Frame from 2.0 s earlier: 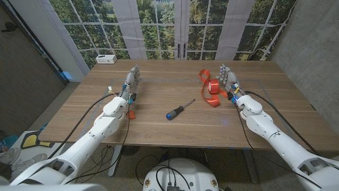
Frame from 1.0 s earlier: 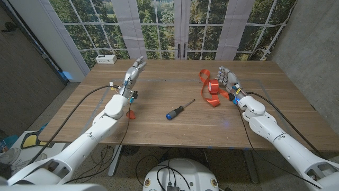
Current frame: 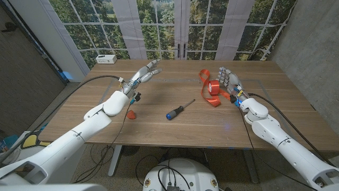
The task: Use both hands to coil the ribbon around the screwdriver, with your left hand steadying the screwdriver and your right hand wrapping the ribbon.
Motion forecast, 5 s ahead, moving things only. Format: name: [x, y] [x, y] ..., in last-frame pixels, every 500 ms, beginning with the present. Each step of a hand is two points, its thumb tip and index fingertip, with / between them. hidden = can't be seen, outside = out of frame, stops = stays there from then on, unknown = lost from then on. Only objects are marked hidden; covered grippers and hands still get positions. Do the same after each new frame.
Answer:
left robot hand: [162, 70]/[159, 60] [168, 76]/[168, 65] [174, 81]/[173, 69] [176, 88]/[176, 77] [178, 93]/[176, 84] [177, 98]/[174, 90] [178, 101]/[174, 94] [179, 106]/[174, 98] [179, 109]/[175, 100] [179, 110]/[175, 102] [179, 111]/[176, 103]
right robot hand: [218, 79]/[221, 68] [218, 80]/[222, 68] [219, 80]/[223, 69] [220, 81]/[224, 70] [222, 82]/[226, 71] [222, 82]/[226, 71] [222, 82]/[227, 71] [222, 82]/[226, 71] [221, 82]/[224, 72] [221, 83]/[224, 73] [221, 85]/[225, 74]

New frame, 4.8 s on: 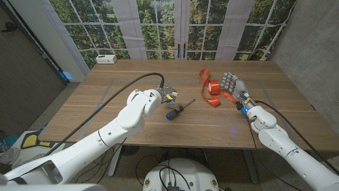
screwdriver with black and blue handle: [179, 110] [179, 110] [179, 110] [179, 110] [180, 110] [180, 109] [179, 108] [179, 108] [177, 108] [175, 105] [172, 99]
left robot hand: [179, 110]/[175, 102] [179, 112]/[176, 104] [178, 114]/[177, 106] [177, 115]/[177, 107] [177, 115]/[177, 108] [176, 114]/[178, 108] [175, 114]/[178, 108] [174, 114]/[178, 108] [172, 115]/[177, 109] [169, 112]/[174, 105] [165, 106]/[170, 98]

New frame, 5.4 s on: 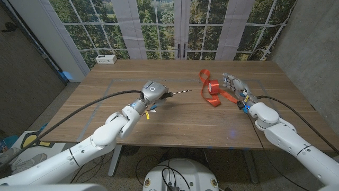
screwdriver with black and blue handle: [170, 94] [166, 93] [163, 93] [161, 92] [160, 93] [158, 93] stops
left robot hand: [162, 101]/[167, 92] [160, 99]/[163, 90] [158, 98]/[160, 89] [156, 98]/[158, 89] [155, 99]/[157, 90] [154, 99]/[156, 90] stops
right robot hand: [223, 85]/[223, 74] [219, 82]/[217, 74] [214, 78]/[215, 72] [210, 77]/[217, 71] [209, 78]/[218, 74] [209, 80]/[219, 76] [208, 82]/[219, 78] [208, 83]/[218, 81] [209, 85]/[219, 83] stops

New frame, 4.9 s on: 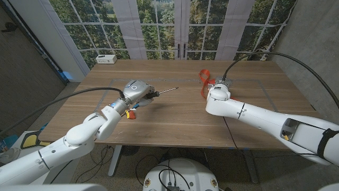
screwdriver with black and blue handle: [157, 94] [157, 94] [157, 93] [158, 92] [159, 91] [161, 89] [162, 88] [163, 87] [164, 86] [164, 83] [165, 78]
red ribbon roll: [213, 90] [213, 88] [213, 85] [213, 80] [210, 75] [207, 69] [203, 64] [198, 59] [193, 54] [191, 52] [191, 52]
left robot hand: [152, 100]/[154, 91] [152, 100]/[154, 91] [153, 99]/[155, 90] [154, 98]/[156, 88] [156, 96]/[157, 87] [157, 95]/[158, 86] [158, 94]/[159, 85] [160, 93]/[160, 84] [161, 91]/[162, 83] [161, 89]/[162, 80] [161, 84]/[162, 75]
right robot hand: [208, 86]/[218, 84] [208, 84]/[218, 82] [209, 79]/[218, 77] [208, 72]/[219, 69] [206, 64]/[217, 61] [202, 56]/[213, 52] [198, 48]/[209, 43] [190, 42]/[202, 37] [182, 36]/[194, 31] [179, 34]/[192, 29] [180, 34]/[193, 29]

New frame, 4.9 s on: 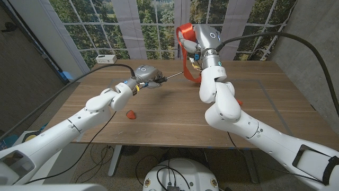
screwdriver with black and blue handle: [164, 79] [166, 74] [169, 72] [168, 73] [168, 73] [169, 73] [169, 72] [170, 69] [172, 65] [174, 62] [176, 62]
red ribbon roll: [191, 51] [192, 53] [195, 56] [201, 59] [200, 60] [192, 58] [187, 58] [189, 60] [197, 65] [199, 70] [201, 78]
left robot hand: [160, 85]/[162, 76] [164, 80]/[164, 70] [168, 78]/[167, 69] [166, 79]/[165, 69] [166, 79]/[165, 70] [167, 80]/[166, 70] [167, 78]/[166, 68] [168, 75]/[167, 66] [170, 71]/[169, 62] [174, 68]/[171, 59] [176, 67]/[172, 59]
right robot hand: [180, 33]/[193, 28] [181, 36]/[195, 31] [186, 38]/[199, 33] [195, 40]/[208, 36] [194, 41]/[206, 35] [181, 40]/[192, 33] [174, 42]/[186, 36] [179, 48]/[191, 41] [189, 56]/[202, 51] [193, 67]/[207, 62] [199, 81]/[211, 76]

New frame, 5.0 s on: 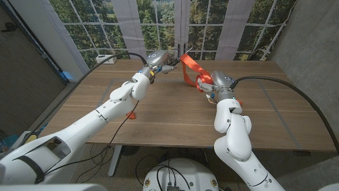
screwdriver with black and blue handle: [176, 62] [176, 62] [176, 62] [176, 63] [177, 65] [177, 67] [177, 71] [177, 76] stops
red ribbon roll: [201, 78] [204, 80] [206, 81] [205, 80] [203, 79] [201, 74] [197, 70] [194, 65] [196, 62] [199, 59] [202, 56]
left robot hand: [176, 67]/[172, 59] [176, 67]/[172, 59] [176, 68]/[172, 60] [176, 69]/[172, 61] [176, 71]/[172, 63] [176, 74]/[173, 66] [176, 77]/[174, 70] [175, 82]/[175, 74] stops
right robot hand: [199, 81]/[211, 76] [203, 86]/[215, 80] [204, 87]/[215, 81] [201, 83]/[211, 76] [198, 80]/[207, 72] [197, 72]/[204, 63] [193, 65]/[201, 56] [191, 57]/[199, 47] [193, 52]/[202, 42] [199, 45]/[208, 36] [202, 41]/[211, 31]

